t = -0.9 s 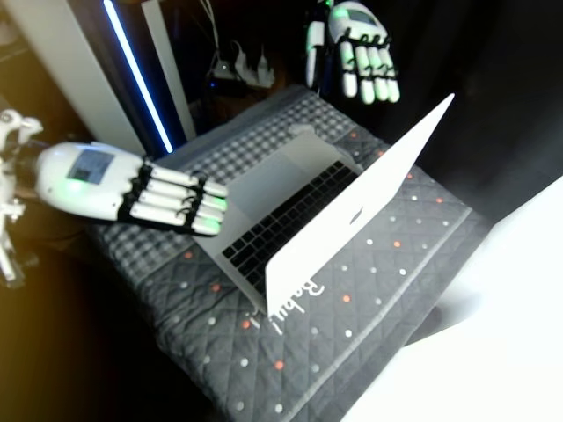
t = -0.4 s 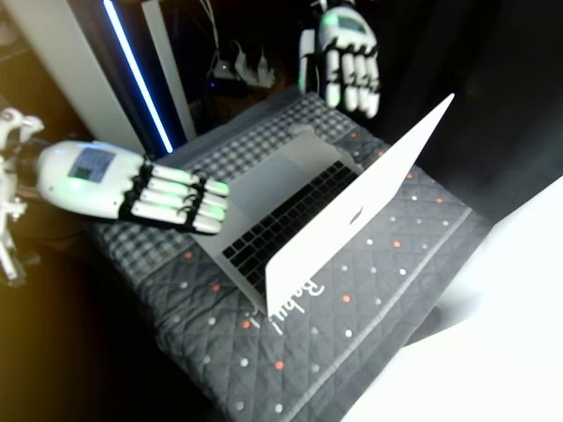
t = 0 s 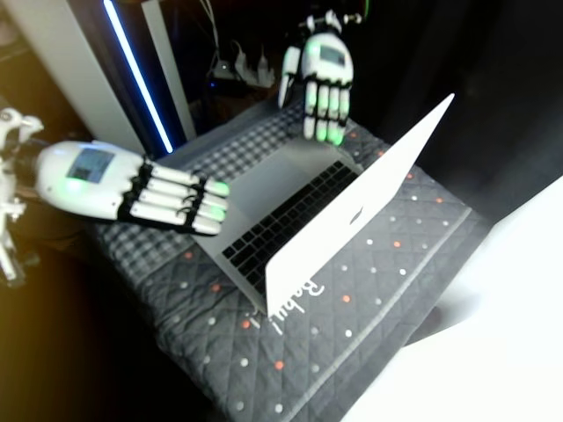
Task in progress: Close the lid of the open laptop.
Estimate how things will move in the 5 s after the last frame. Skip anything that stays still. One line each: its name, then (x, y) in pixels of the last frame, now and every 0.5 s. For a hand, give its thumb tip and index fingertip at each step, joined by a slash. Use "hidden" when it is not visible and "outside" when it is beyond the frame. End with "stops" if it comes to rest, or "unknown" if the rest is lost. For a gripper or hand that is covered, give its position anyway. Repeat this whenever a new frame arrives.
silver laptop: (308, 213) (308, 213) (308, 213) (308, 213) (308, 213) (308, 213) (301, 206) (287, 195) (280, 200) (280, 210) (281, 214)
left robot hand: (171, 186)/(229, 189) (173, 178)/(234, 178) (223, 146)/(285, 134) (269, 118)/(342, 106) (308, 122)/(390, 119) (324, 154)/(407, 169) (302, 147)/(368, 165) (255, 129)/(299, 146) (223, 135)/(259, 158) (209, 158)/(243, 178) (203, 166)/(248, 175)
right robot hand: (281, 105)/(309, 137) (273, 113)/(299, 149) (272, 114)/(297, 150) (272, 116)/(298, 153) (273, 117)/(299, 154) (273, 117)/(299, 154) (273, 117)/(299, 154) (274, 115)/(298, 151) (283, 99)/(297, 120) (306, 81)/(313, 87) (319, 74)/(326, 76)

